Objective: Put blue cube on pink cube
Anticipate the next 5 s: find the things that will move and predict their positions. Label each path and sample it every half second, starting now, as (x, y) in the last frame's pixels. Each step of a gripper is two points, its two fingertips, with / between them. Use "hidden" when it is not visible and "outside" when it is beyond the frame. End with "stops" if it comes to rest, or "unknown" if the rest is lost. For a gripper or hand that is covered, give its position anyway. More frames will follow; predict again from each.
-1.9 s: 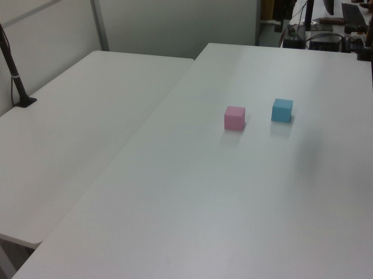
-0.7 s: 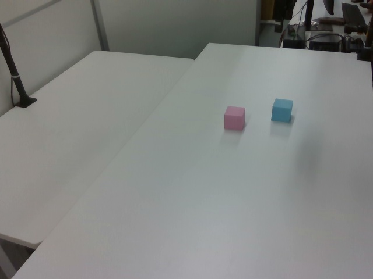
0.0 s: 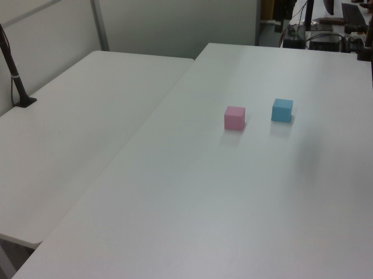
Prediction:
blue cube: (282, 110) (282, 110) (282, 110) (282, 110) (282, 110) (282, 110) (282, 110) (282, 110) (282, 107) (282, 90) (281, 67)
gripper: (288, 20)/(279, 32) (288, 20)/(280, 32) (293, 20)/(287, 32) (296, 32)/(292, 44) (296, 57)/(292, 69) (296, 77)/(292, 89) (291, 92)/(287, 105) (289, 98)/(284, 111) (286, 106)/(282, 114) (287, 85)/(282, 92) (289, 66)/(284, 72)

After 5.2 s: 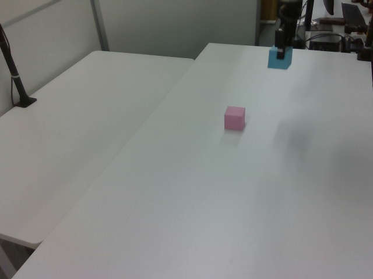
blue cube: (280, 57) (271, 46) (256, 54) (241, 75) (234, 88) (230, 92) (234, 98) (235, 100) (235, 103) stops
gripper: (286, 53)/(280, 59) (276, 42)/(271, 48) (262, 47)/(256, 53) (244, 72)/(238, 79) (237, 84)/(231, 91) (235, 88)/(229, 96) (239, 93)/(234, 101) (240, 94)/(234, 102) (243, 89)/(233, 103) (243, 80)/(233, 93) (268, 40)/(256, 52)

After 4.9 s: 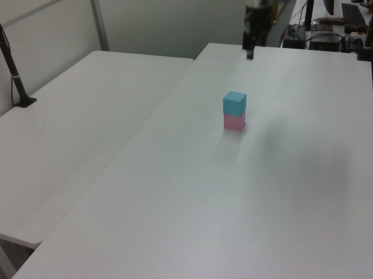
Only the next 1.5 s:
gripper: (263, 47)/(251, 60) (286, 19)/(274, 30) (293, 12)/(282, 23) (291, 17)/(283, 28)

